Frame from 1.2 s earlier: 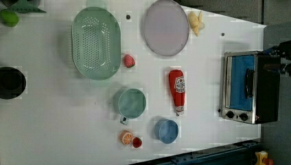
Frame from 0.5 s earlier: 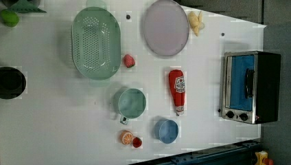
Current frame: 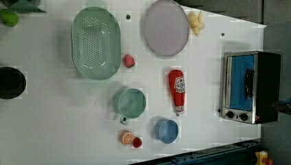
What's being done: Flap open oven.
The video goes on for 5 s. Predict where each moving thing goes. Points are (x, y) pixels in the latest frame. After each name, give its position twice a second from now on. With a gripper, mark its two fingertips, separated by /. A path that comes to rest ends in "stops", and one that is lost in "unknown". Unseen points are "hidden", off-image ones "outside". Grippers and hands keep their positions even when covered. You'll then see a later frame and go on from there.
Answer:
blue oven door with black handle: (241, 83) (241, 83) (241, 83) (241, 83) (241, 83) (241, 83) (240, 83) (236, 82) (228, 82) (220, 81) (215, 81)
robot gripper: (273, 105)/(275, 108) (269, 97)/(270, 100) (265, 89)/(265, 92) (262, 83)/(262, 85) (254, 84)/(254, 87) (248, 84)/(248, 86) (243, 83)/(243, 85) (236, 83)/(236, 85) (221, 83)/(221, 85) (205, 85)/(205, 87) (195, 84)/(195, 87)

